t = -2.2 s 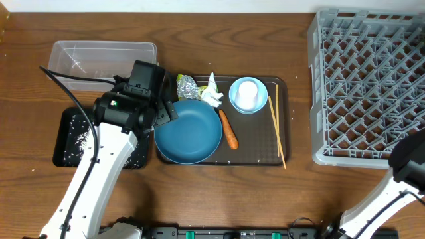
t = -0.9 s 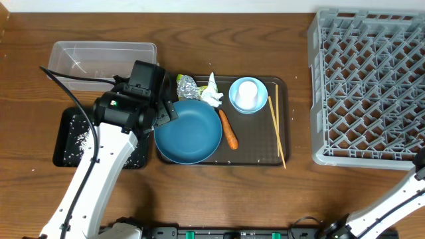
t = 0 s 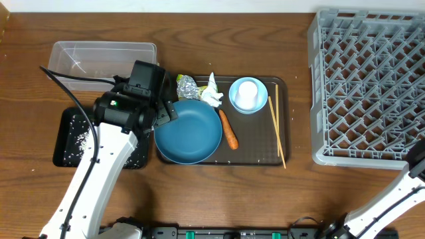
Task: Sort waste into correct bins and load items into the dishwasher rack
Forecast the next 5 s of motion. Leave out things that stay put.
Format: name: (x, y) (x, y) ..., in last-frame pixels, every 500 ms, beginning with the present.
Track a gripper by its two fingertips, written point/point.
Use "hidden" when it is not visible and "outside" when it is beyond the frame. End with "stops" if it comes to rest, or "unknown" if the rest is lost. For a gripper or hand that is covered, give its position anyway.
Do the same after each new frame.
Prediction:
light blue cup: hidden (420, 53) (396, 65) (383, 81) (400, 94) (411, 95) (411, 94) (411, 94) (413, 93) (412, 93) (411, 97)
robot's right gripper: outside (422, 48)/(422, 48) (385, 66)/(385, 66) (387, 74)/(388, 75) (404, 84)/(411, 91) outside (419, 55)/outside (416, 69)/outside outside outside (424, 78)/outside

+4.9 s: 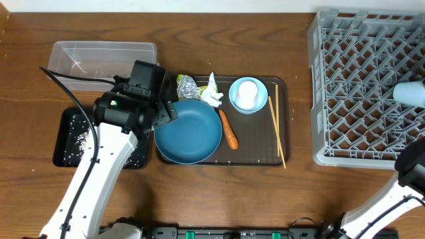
light blue cup: (411, 94) (413, 109) (414, 121) (414, 123) (414, 123) (414, 123) (414, 123) (414, 121) (391, 100) (368, 80) (357, 72)
robot's right gripper: outside (417, 75)/outside (409, 87)/(421, 96) (423, 78)/outside outside outside (408, 112)/(416, 133) (411, 111)/(412, 114) (411, 82)/(411, 82) (368, 69)/(368, 69) (353, 70)/(353, 70)

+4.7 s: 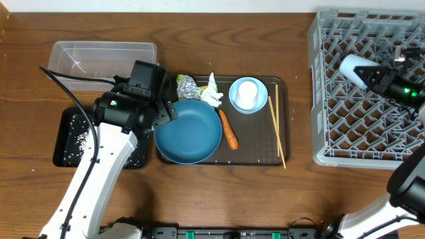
light blue cup: (359, 72) (356, 74) (360, 79) (373, 83) (374, 84) (372, 85) (371, 85) (372, 85) (371, 85) (370, 84) (364, 79)
robot's right gripper: (355, 68)/(355, 69) (353, 71)/(353, 71) (366, 77)/(366, 77) (373, 82)/(373, 82) (372, 83)/(372, 83) (369, 85)/(369, 85) (369, 85)/(369, 85) (370, 84)/(370, 84) (369, 84)/(369, 84) (370, 83)/(370, 83) (364, 77)/(364, 77)

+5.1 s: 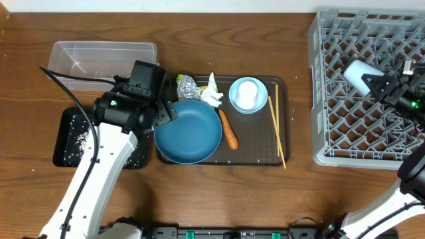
light blue cup: (363, 78) (363, 79) (369, 82) (372, 85) (374, 86) (382, 86) (395, 85) stops
robot's right gripper: (363, 77)/(363, 77) (362, 78)/(362, 78) (372, 82)/(372, 82) (371, 84)/(371, 84) (368, 89)/(368, 91) (387, 92)/(387, 94) (389, 109)/(391, 113) (403, 96)/(406, 101) (401, 89)/(401, 89) (406, 89)/(406, 89) (399, 95)/(399, 95)

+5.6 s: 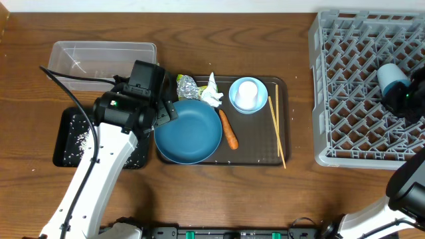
light blue cup: (393, 81) (394, 81) (394, 82) (394, 85) (392, 91) (390, 98) (390, 98) (390, 98) (389, 101) (388, 104) (388, 106)
robot's right gripper: (387, 105)/(387, 105) (423, 60)/outside (397, 66)/(398, 66) (400, 74)/(400, 74) (397, 87)/(397, 87) (404, 86)/(404, 86) (411, 64)/(416, 67) (401, 71)/(406, 73) (393, 82)/(397, 84) (397, 91)/(397, 91) (363, 60)/(384, 71)

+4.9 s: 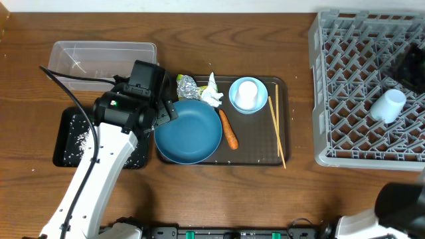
pale pink cup: (247, 95) (247, 95) (247, 95) (247, 95) (247, 95) (247, 95) (247, 95) (247, 95) (247, 95) (251, 89) (356, 55)
robot's right gripper: (384, 68)/(395, 75) (276, 58)/(307, 59) (231, 84)/(262, 77) (235, 88)/(265, 83) (235, 88)/(265, 83) (233, 83)/(263, 78) (235, 92)/(264, 87) (234, 89)/(259, 85) (238, 91)/(256, 88) (242, 87)/(259, 85) (361, 27)/(384, 35)

